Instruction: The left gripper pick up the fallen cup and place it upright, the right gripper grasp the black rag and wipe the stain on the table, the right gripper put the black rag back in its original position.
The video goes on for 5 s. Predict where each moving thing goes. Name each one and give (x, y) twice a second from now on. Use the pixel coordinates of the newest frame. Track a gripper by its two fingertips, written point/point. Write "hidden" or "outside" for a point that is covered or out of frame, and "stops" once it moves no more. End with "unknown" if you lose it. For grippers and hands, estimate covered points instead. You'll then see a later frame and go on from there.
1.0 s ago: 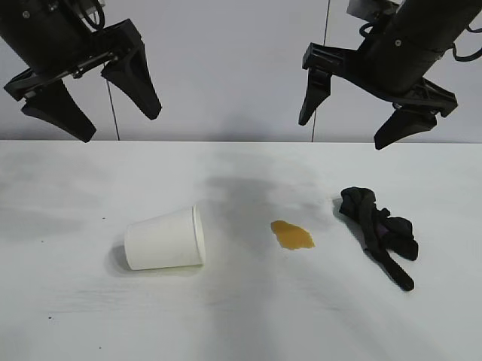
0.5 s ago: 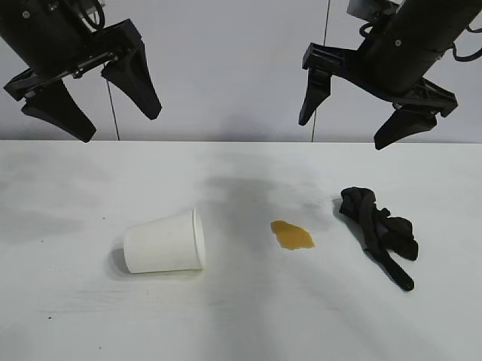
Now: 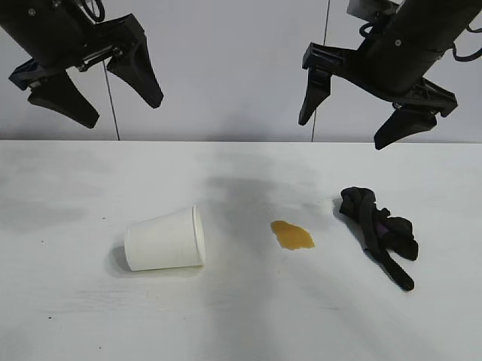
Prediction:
white paper cup: (166, 240) (166, 241) (166, 241) (166, 241) (166, 242) (164, 243) (163, 244) (176, 206) (166, 178) (156, 160) (161, 206)
robot's left gripper: (114, 129)/(157, 115) (178, 159)/(186, 189) (195, 211)/(200, 249) (191, 235)/(195, 273) (196, 247)/(201, 287) (196, 253)/(200, 284) (196, 256)/(198, 283) (208, 207)/(213, 231) (201, 167)/(205, 183) (181, 142)/(185, 159) (185, 187)/(187, 204)
robot's right gripper: (317, 130)/(365, 145) (317, 129)/(364, 144) (317, 129)/(364, 143) (317, 129)/(364, 143) (317, 129)/(364, 143) (317, 129)/(364, 143) (317, 128)/(364, 142) (316, 126)/(363, 140) (316, 125)/(363, 139) (315, 122)/(361, 136) (315, 119)/(362, 132)

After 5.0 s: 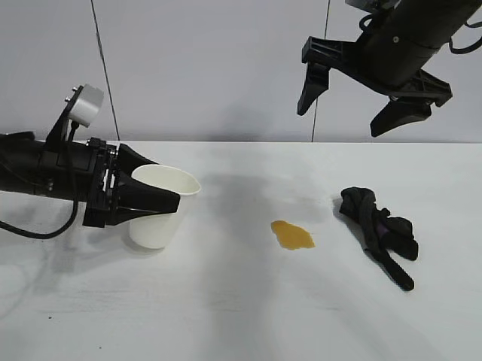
white paper cup: (161, 205) (160, 216) stops
black rag: (380, 232) (380, 232) (380, 232) (380, 232) (380, 232) (380, 232) (377, 230) (355, 213) (292, 215) (332, 223) (336, 227)
robot's left gripper: (185, 185)/(187, 203) (184, 185)/(188, 208) (137, 116)/(163, 115) (113, 122)/(155, 114) (115, 139)/(159, 127) (114, 142)/(160, 126) stops
robot's right gripper: (315, 119)/(361, 132) (316, 120)/(363, 132) (317, 120)/(364, 132) (324, 132)/(371, 141) (329, 140)/(378, 148) (352, 173)/(401, 177) (358, 224)/(393, 224) (362, 224)/(369, 224) (277, 217)/(284, 218) (321, 232)/(328, 232) (284, 249)/(291, 248)

